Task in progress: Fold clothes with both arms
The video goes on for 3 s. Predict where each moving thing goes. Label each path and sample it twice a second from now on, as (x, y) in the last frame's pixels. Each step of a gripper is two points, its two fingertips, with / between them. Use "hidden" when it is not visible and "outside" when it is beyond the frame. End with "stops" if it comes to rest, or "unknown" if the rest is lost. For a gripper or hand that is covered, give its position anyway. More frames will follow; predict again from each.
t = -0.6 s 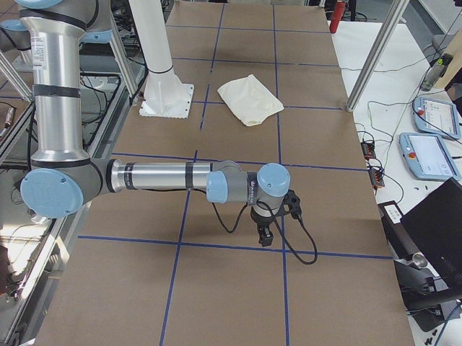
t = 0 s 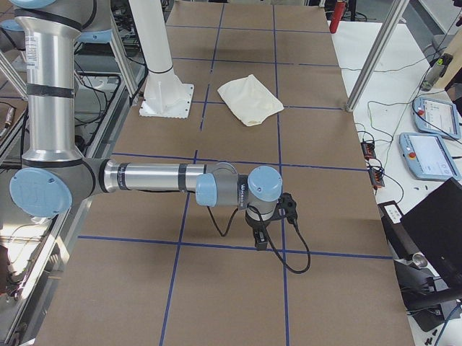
robot's right gripper: (252, 220)/(258, 245) (257, 212)/(259, 238) (257, 212)/(259, 237) (255, 212)/(255, 238) (251, 216)/(250, 241) stops

